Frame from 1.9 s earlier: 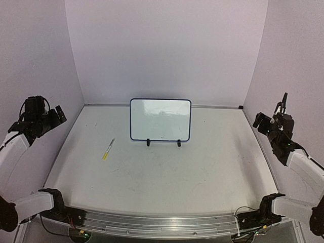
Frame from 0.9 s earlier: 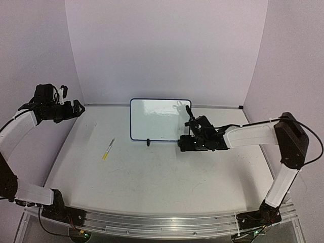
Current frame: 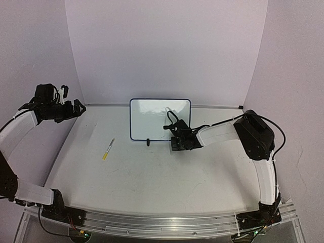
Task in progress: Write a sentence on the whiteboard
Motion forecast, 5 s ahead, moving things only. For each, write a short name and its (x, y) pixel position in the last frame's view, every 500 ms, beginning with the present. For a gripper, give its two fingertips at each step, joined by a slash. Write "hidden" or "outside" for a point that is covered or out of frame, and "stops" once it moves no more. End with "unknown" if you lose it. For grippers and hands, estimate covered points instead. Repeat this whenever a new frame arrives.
blue-framed whiteboard: (160, 120) (162, 125) (163, 141) (163, 152) (164, 153) stops
left gripper: (86, 109)/(77, 109) (87, 110)/(77, 111) (87, 110)/(77, 111) (87, 110)/(77, 111) (99, 117)/(89, 117) (109, 140)/(95, 141) (119, 160)/(101, 161) (127, 158)/(109, 159) (118, 149)/(100, 150) (110, 151)/(99, 152) (108, 155)/(102, 155)
right gripper: (175, 146)/(180, 144) (177, 152)/(181, 149) (179, 170)/(183, 168) (180, 181)/(185, 179) (190, 178)/(204, 177) (205, 161)/(219, 161) (212, 150)/(226, 150) (214, 149)/(227, 151) (218, 146)/(232, 148) (219, 141)/(233, 144) (218, 138)/(233, 141)

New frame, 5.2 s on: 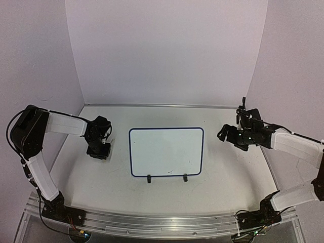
white marker pen: (109, 147) (107, 134) (118, 114) (157, 135) (180, 148) (182, 154) (183, 158) stops
yellow marker cap: hidden hidden (113, 127) (145, 148) (165, 159) (166, 164) (167, 167) stops
left gripper: (107, 156)/(103, 156) (105, 145)/(102, 144) (112, 132)/(110, 130) (142, 153)/(142, 150) (161, 165)/(161, 161) (162, 169)/(162, 165) (163, 171)/(163, 168) (163, 172)/(163, 169) (162, 173)/(163, 170) (163, 175)/(164, 171) (164, 175)/(166, 170)
right gripper: (218, 137)/(232, 140) (217, 116)/(233, 121) (210, 107)/(223, 113) (194, 121)/(198, 130) (183, 142)/(188, 150) (179, 150)/(184, 157) (175, 156)/(180, 162) (174, 158)/(178, 163) stops

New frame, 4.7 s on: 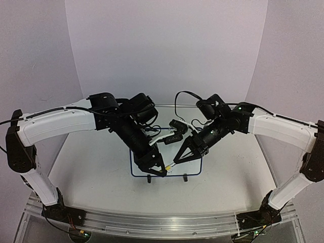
white marker pen: (182, 158) (182, 156) (183, 156) (200, 146) (207, 134) (213, 127) (212, 127) (212, 128) (212, 125) (187, 132) (165, 138)
yellow marker cap: (167, 169) (167, 167) (167, 167) (145, 171) (111, 129) hidden hidden (104, 160) stops
left gripper: (164, 176)/(166, 171) (164, 174)/(166, 170) (165, 173)/(166, 169) (144, 178)/(145, 174) (113, 136)/(113, 133) (105, 153)/(103, 151) (110, 155)/(101, 156) (115, 157)/(100, 162) (115, 150)/(97, 154) (114, 132)/(98, 134) (125, 131)/(119, 130)
right gripper: (174, 160)/(177, 163) (174, 159)/(176, 161) (174, 159)/(177, 161) (199, 143)/(201, 146) (205, 133)/(206, 135) (211, 126)/(211, 128) (210, 126)/(210, 128) (209, 126)/(209, 129) (210, 123)/(210, 126) (185, 130)/(185, 133) (163, 136)/(162, 139)

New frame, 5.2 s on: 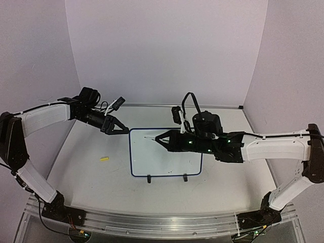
white marker pen: (158, 139) (152, 138) (151, 138) (149, 138) (147, 137) (146, 136) (146, 136) (147, 138) (149, 135) stops
left gripper: (129, 132)/(128, 130) (130, 137)/(130, 134) (131, 138)/(131, 135) stops
right gripper: (155, 138)/(155, 140) (150, 136)/(150, 139) (148, 136)/(148, 139) (147, 136)/(147, 139) (145, 135)/(145, 138) (144, 134)/(144, 136) (144, 134)/(144, 137) (146, 136)/(146, 139) (148, 134)/(148, 136) stops

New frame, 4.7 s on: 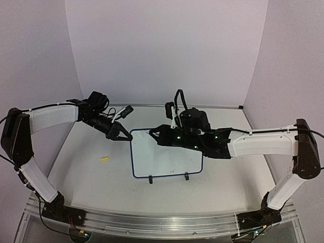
white marker pen: (151, 134) (151, 134) (149, 137) (148, 139) (149, 143) (150, 148) (151, 145) stops
right gripper: (149, 132)/(149, 134) (149, 132)/(149, 135) (148, 135)/(148, 138) (146, 138)/(146, 140) (147, 141)/(147, 144) (149, 146)/(149, 149) (150, 144)/(150, 146) stops

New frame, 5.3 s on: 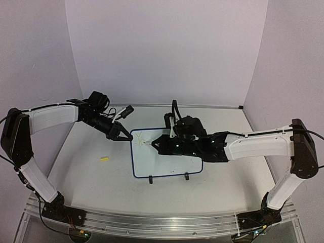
white marker pen: (153, 144) (153, 142) (155, 136) (154, 139) (155, 141) (156, 146) (159, 143) (159, 140) (160, 140) (163, 139) (166, 139)
right gripper: (151, 142)/(151, 145) (152, 140)/(152, 143) (153, 134)/(153, 137) (152, 137)/(152, 140) (153, 139)/(153, 142) (154, 144)/(154, 147) (157, 141)/(157, 143) (157, 138)/(157, 141) (159, 138)/(159, 141) (162, 138)/(162, 140) (165, 137)/(165, 140)

